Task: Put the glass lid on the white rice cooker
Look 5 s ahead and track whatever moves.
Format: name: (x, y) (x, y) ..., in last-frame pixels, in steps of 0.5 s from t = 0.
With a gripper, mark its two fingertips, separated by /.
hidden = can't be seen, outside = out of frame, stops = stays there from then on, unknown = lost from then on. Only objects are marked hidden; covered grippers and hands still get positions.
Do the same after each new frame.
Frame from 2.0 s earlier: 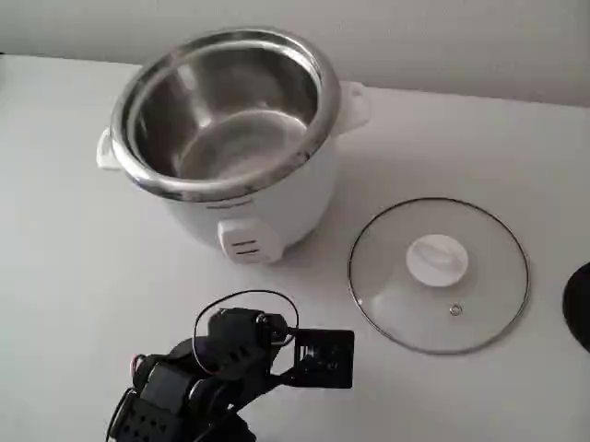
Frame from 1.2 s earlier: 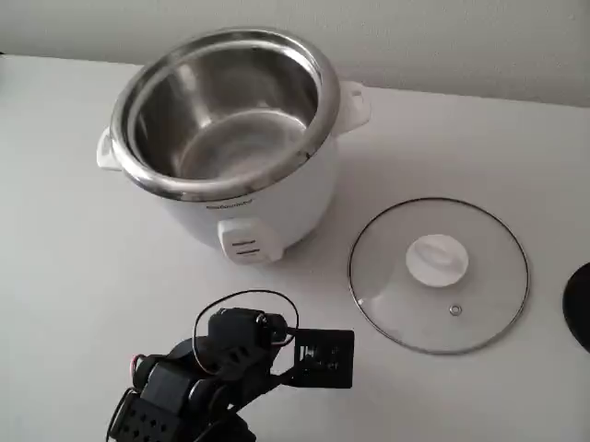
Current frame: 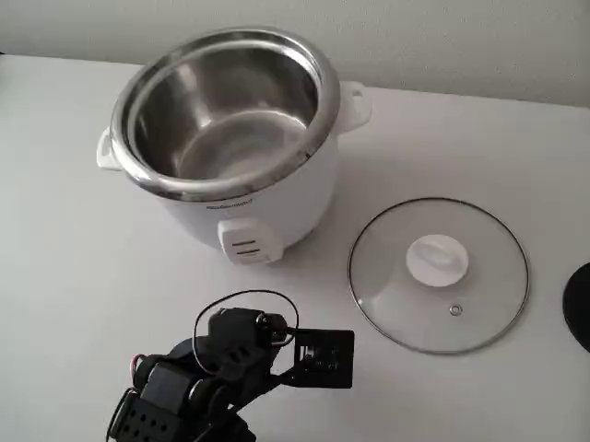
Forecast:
glass lid with white handle: (439, 274) (439, 274) (439, 274) (439, 274) (439, 274) (441, 274) (443, 273) (447, 272) (452, 271) (458, 270) (454, 235)
gripper: (285, 330)/(285, 329) (285, 330)/(285, 329) (280, 328)/(280, 327) (299, 307)/(299, 307) (347, 284)/(348, 270) (394, 263)/(398, 243) (421, 243)/(423, 223) (441, 253)/(443, 232) (459, 238)/(460, 218) (468, 228)/(468, 228) (477, 179)/(477, 179)

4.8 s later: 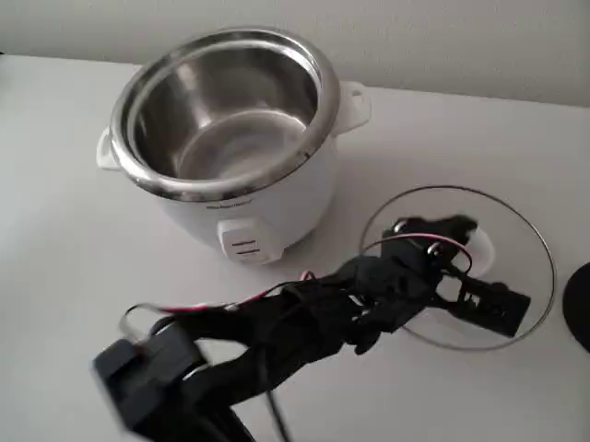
glass lid with white handle: (457, 267) (450, 186) (255, 128) (239, 117) (223, 106) (216, 96) (218, 91) (224, 94) (223, 98) (218, 104) (217, 104)
gripper: (481, 215)/(481, 215) (434, 104)/(434, 104) (248, 35)/(248, 35) outside (205, 26)/(205, 26) (200, 18)/(200, 18) (200, 11)/(200, 11) (223, 20)/(223, 20) (204, 32)/(204, 32) (201, 35)/(201, 35) (200, 44)/(200, 44)

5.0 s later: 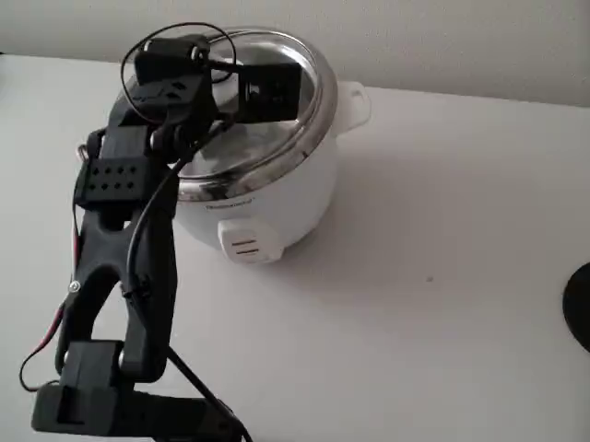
gripper: (200, 44)/(200, 44) (210, 13)/(210, 13) (218, 27)/(218, 27) (214, 51)/(214, 51) (250, 137)/(247, 80) (249, 246)/(248, 243) (276, 333)/(276, 332) stops

